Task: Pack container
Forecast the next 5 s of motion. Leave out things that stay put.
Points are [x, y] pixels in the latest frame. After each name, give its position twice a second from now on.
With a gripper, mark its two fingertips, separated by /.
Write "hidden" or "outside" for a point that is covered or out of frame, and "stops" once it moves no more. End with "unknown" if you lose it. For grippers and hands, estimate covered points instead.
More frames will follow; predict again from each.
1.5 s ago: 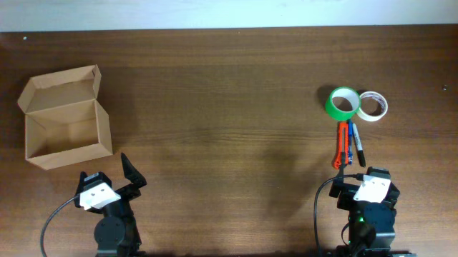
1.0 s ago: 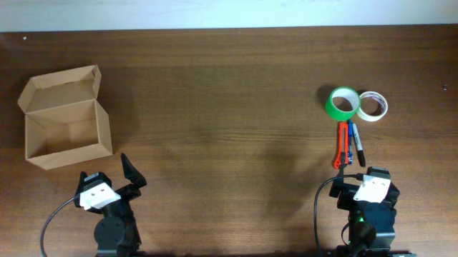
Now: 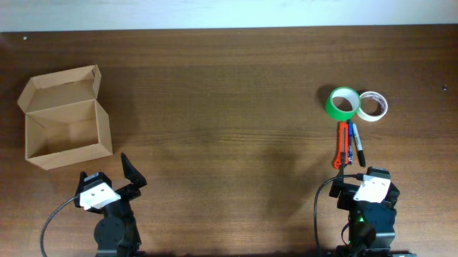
open cardboard box: [66, 119] [66, 119] [66, 119] [66, 119] [66, 119] [66, 119] [64, 120] [63, 121] [98, 101] [169, 68] [217, 79]
robot's left gripper: [86, 173]/[122, 155] [96, 167]/[133, 154] [114, 165]/[150, 158] [102, 104]/[143, 98] [61, 63]/[103, 53] [42, 81]/[82, 68] [77, 122]/[100, 114] [95, 133]/[105, 130] [129, 128]/[130, 127] [220, 89]/[220, 89] [256, 107]/[256, 107]
robot's right gripper: [343, 167]/[382, 174] [343, 167]/[382, 174] [330, 163]/[369, 164] [322, 146]/[360, 141] [396, 64]/[434, 70] outside outside stops

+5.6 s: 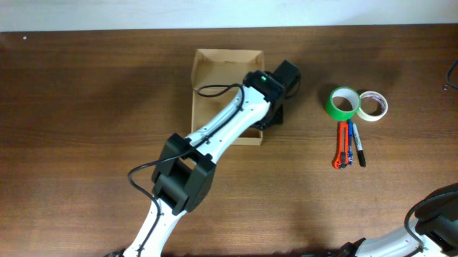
green tape roll: [343, 104] [343, 104] [343, 104] [343, 104] [343, 104] [343, 104] [342, 104] [342, 106] [332, 91] [308, 54] [218, 99]
robot's left gripper: [262, 120]/[262, 120] [249, 115]/[283, 115] [225, 46]/[268, 48] [59, 31]/[107, 17] outside/[38, 56] [3, 93]/[41, 69] stops
robot's right gripper: outside outside outside [456, 66]/outside [356, 66]/[388, 77] [348, 95]/[373, 103] [351, 104]/[364, 109] [351, 109]/[359, 112] [355, 109]/[355, 109] [318, 57]/[318, 57] [233, 90]/[233, 90]

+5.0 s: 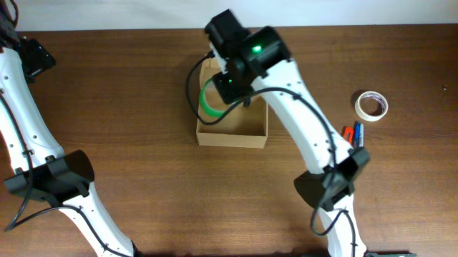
green tape roll: [218, 99] [219, 114] stops
white tape roll: [371, 106] [371, 106] [371, 106] [371, 106] [371, 106] [371, 106] [371, 106] [356, 97] [318, 77] [280, 56] [223, 104]
robot's right gripper: [233, 90]/[233, 90] [232, 105]/[232, 104] [230, 109]/[232, 108] [230, 100]/[238, 95] [369, 29]/[398, 29] [405, 76]/[421, 83] [383, 95]/[397, 101] [380, 114]/[388, 118] [379, 112]/[379, 112] [311, 38]/[312, 38] [236, 99]/[237, 99]

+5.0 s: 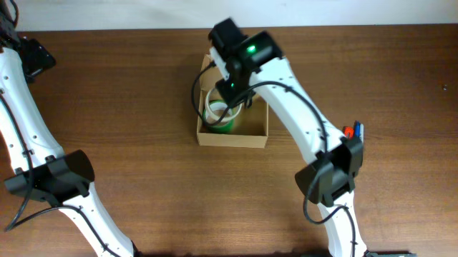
white tape roll: [223, 104] [221, 108] [218, 112] stops
orange utility knife: [343, 149] [343, 149] [343, 149] [343, 149] [343, 149] [343, 149] [343, 149] [343, 149] [343, 149] [338, 147] [323, 139]
robot's right gripper: [236, 97]/[237, 97] [232, 101]/[233, 101] [229, 106]/[232, 105] [230, 91]/[240, 85] [360, 52]/[378, 51] [335, 131]/[352, 132] [329, 136]/[345, 142] [333, 148]/[349, 155] [334, 153]/[351, 160] [343, 150]/[343, 150] [345, 141]/[345, 141]

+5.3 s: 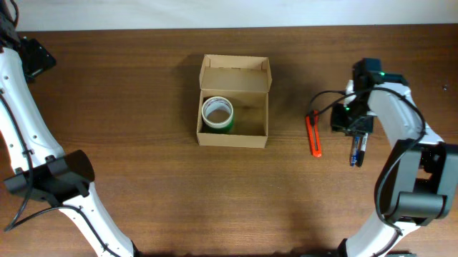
orange utility knife: [313, 133] [316, 133] [318, 133] [321, 115] [294, 100] [241, 108] [230, 117] [235, 121] [234, 128] hidden hidden
robot's right gripper: [331, 131]/[344, 133] [311, 131]/[326, 132] [316, 133]/[320, 133] [319, 123]/[322, 123] [295, 87]/[297, 86] [224, 114]/[224, 112] [230, 115]/[230, 113] [231, 123]/[231, 121] [231, 128]/[232, 126] [231, 133]/[233, 122] [229, 111]/[238, 91]

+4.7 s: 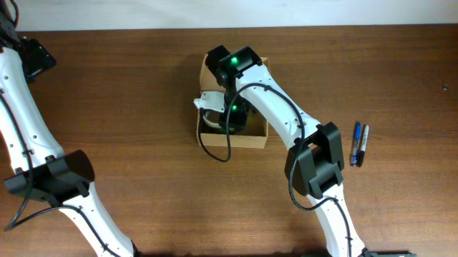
blue pen: [355, 143] [355, 143] [355, 143] [355, 143] [355, 143] [354, 143] [349, 127] [337, 89] [241, 112] [223, 124] [227, 128]
marker with black cap: [363, 146] [363, 146] [363, 146] [363, 146] [363, 146] [368, 147] [375, 148] stops
robot's right gripper: [230, 131]/[233, 120] [260, 73]/[278, 53] [361, 96]/[395, 97] [342, 137]/[366, 143] [344, 144]/[364, 150] [341, 146]/[358, 152] [348, 146]/[348, 146] [336, 96]/[336, 96] [243, 112]/[243, 112] [227, 124]/[227, 124] [236, 130]/[236, 129]

